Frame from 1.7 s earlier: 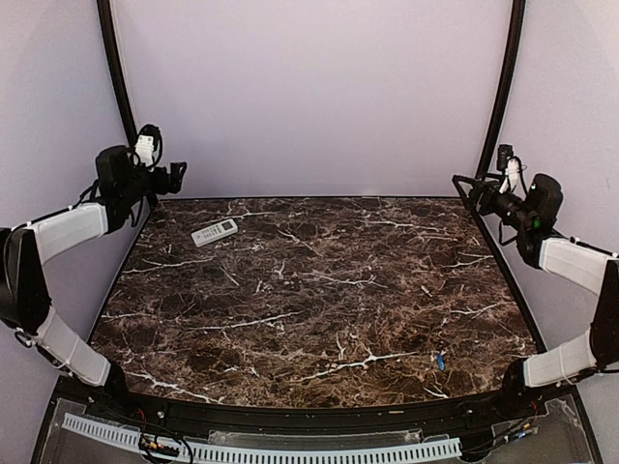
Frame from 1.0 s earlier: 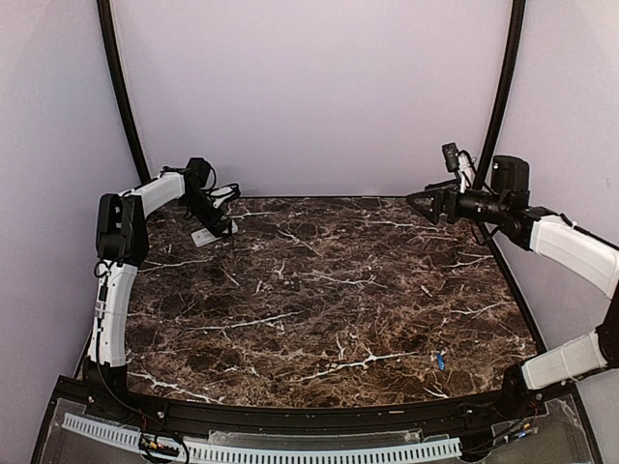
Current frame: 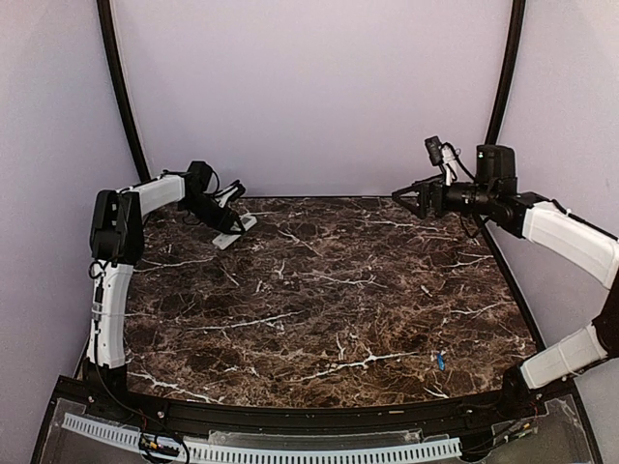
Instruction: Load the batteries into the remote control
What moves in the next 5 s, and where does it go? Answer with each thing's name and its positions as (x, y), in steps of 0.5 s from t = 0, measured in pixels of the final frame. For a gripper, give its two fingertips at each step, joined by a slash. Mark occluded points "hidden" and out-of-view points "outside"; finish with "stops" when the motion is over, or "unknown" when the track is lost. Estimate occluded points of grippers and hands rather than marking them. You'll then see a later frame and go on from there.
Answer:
white remote control: (235, 231) (314, 158) (330, 155) (336, 152) (339, 156) (335, 161) (337, 164) (329, 164) (321, 167) (316, 171) (316, 249)
white battery cover: hidden hidden hidden (342, 179) (345, 183) (346, 188) (387, 303) (431, 388) (442, 404) stops
robot's left gripper: (234, 228)/(245, 232) (306, 136)/(310, 145) (332, 148)/(331, 160) (332, 148)/(331, 159) (320, 143)/(336, 150) (333, 156)/(336, 157) (341, 157)/(343, 159) (329, 154)/(332, 156) (319, 165)/(323, 165) (312, 165)/(325, 164) (230, 139)/(263, 135)
robot's right gripper: (392, 197)/(411, 188) (366, 186)/(368, 161) (323, 202)/(325, 181) (318, 194)/(320, 180) (328, 193)/(343, 179) (328, 197)/(345, 179) (345, 188)/(365, 162) (348, 191)/(364, 170) (305, 200)/(329, 176) (305, 194)/(323, 178) (314, 281)/(323, 263)

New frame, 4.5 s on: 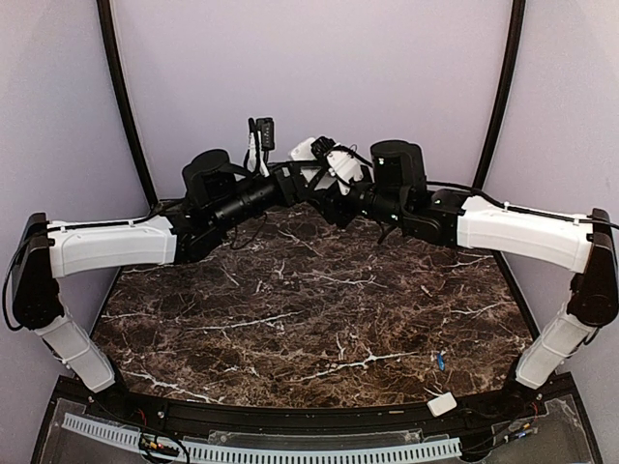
white remote control: (315, 171) (316, 259) (311, 337) (309, 346) (312, 349) stops
grey battery: (426, 290) (426, 290) (426, 290) (426, 290) (426, 290) (426, 290) (426, 290) (426, 290) (424, 287) (414, 265) (384, 226)
robot's left gripper: (310, 165)/(327, 165) (224, 137)/(257, 133) (216, 146)/(252, 145) (217, 147)/(254, 148) (217, 147)/(255, 150) (219, 149)/(257, 154) (223, 153)/(260, 163) (227, 157)/(264, 169) (228, 157)/(264, 171) (229, 159)/(265, 175) (284, 241)/(290, 283)
robot's right gripper: (306, 196)/(323, 179) (314, 290)/(322, 272) (321, 358)/(323, 339) (321, 366)/(321, 340) (313, 352)/(315, 314) (407, 223)/(429, 215) (423, 285)/(437, 276) (421, 290)/(429, 286) (423, 294)/(430, 290) (424, 289)/(425, 288) (380, 214)/(381, 213)

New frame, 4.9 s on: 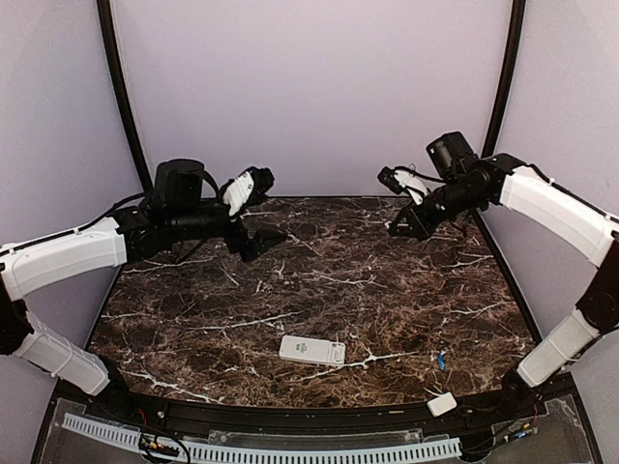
grey battery: (389, 227) (367, 223) (359, 222) (359, 221) (363, 219) hidden hidden hidden (379, 350) stops
robot's left gripper: (267, 199)/(286, 237) (299, 311)/(288, 351) (304, 327)/(294, 363) (303, 341)/(298, 368) (302, 340)/(301, 363) (315, 299)/(320, 336) (292, 269)/(304, 302) (290, 266)/(302, 300) (289, 267)/(300, 301) (283, 258)/(298, 291) (277, 250)/(297, 278)
robot's right gripper: (391, 232)/(392, 231) (363, 225)/(364, 224) (359, 227)/(359, 226) (360, 226)/(360, 225) (363, 225)/(364, 225) (354, 251)/(355, 249) (383, 340)/(382, 338) (384, 351)/(379, 346) (388, 348)/(378, 339) (369, 206)/(384, 185) (416, 298)/(436, 297)

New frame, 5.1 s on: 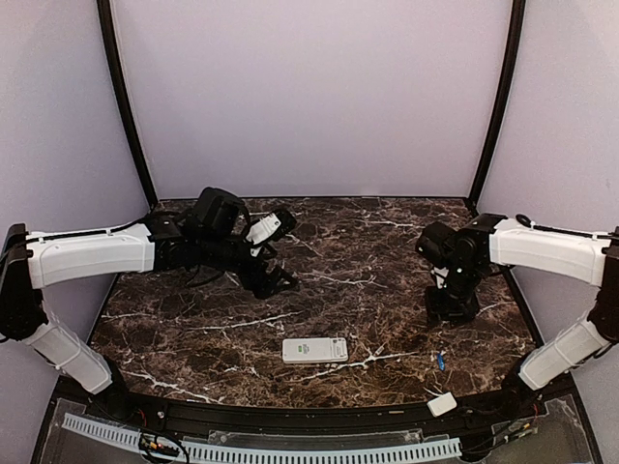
white remote control: (315, 350) (315, 350) (315, 350) (315, 350) (315, 350) (315, 350) (315, 350) (317, 351) (330, 350) (349, 347) (351, 347)
grey battery: (379, 350) (379, 350) (379, 350) (379, 350) (379, 350) (376, 350) (368, 348) (367, 346) (372, 346) stops
robot's left gripper: (276, 256)/(295, 284) (275, 259)/(294, 288) (276, 260)/(294, 289) (276, 261)/(294, 290) (275, 263)/(292, 292) (280, 308)/(279, 352) (286, 329)/(283, 368) (299, 341)/(298, 369) (313, 343)/(316, 365) (327, 339)/(331, 366) (327, 341)/(331, 366)
robot's right gripper: (429, 326)/(450, 325) (425, 345)/(443, 345) (379, 338)/(401, 339) (375, 351)/(391, 350) (381, 353)/(387, 352) (382, 350)/(384, 350) (365, 348)/(366, 348) (365, 345)/(367, 345) (375, 342)/(377, 342) (378, 345)/(379, 345) (374, 348)/(376, 348)

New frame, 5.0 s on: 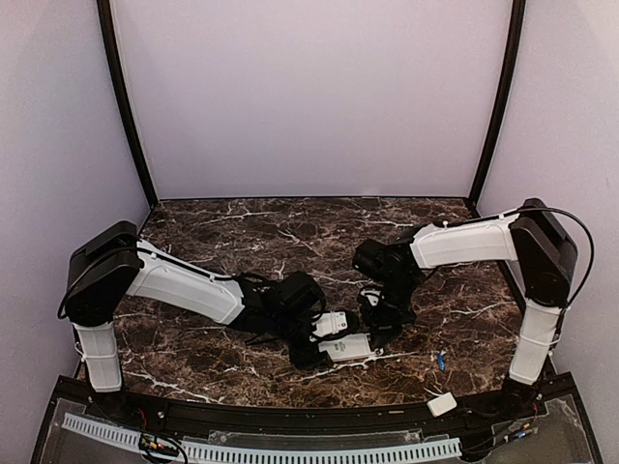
robot's right gripper: (373, 348)/(375, 347) (372, 346)/(374, 346) (370, 345)/(376, 345) (363, 338)/(373, 337) (372, 332)/(380, 331) (377, 345)/(384, 344) (376, 348)/(379, 347) (374, 348)/(376, 348) stops

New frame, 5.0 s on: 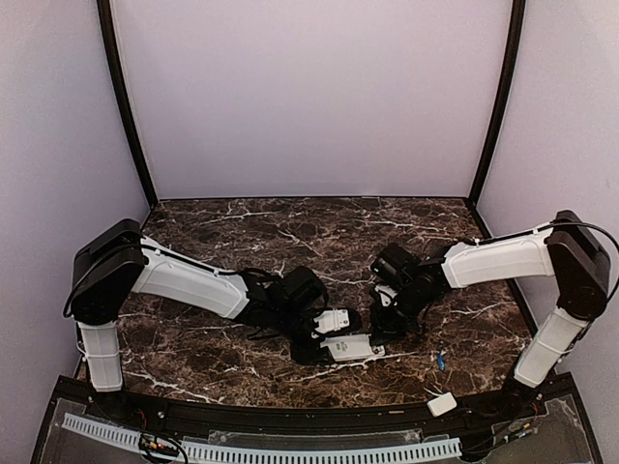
grey battery: (375, 345) (375, 345) (375, 345) (377, 345) (376, 345) (382, 367) hidden hidden hidden (389, 362) (390, 354)
robot's right gripper: (372, 343)/(374, 344) (373, 343)/(375, 343) (377, 348)/(379, 348) (375, 344)/(375, 344) (381, 349)/(381, 349) (386, 342)/(389, 342) (382, 369)/(397, 366) (382, 376)/(389, 375) (382, 378)/(384, 378) (388, 359)/(390, 359) (389, 355)/(390, 355)

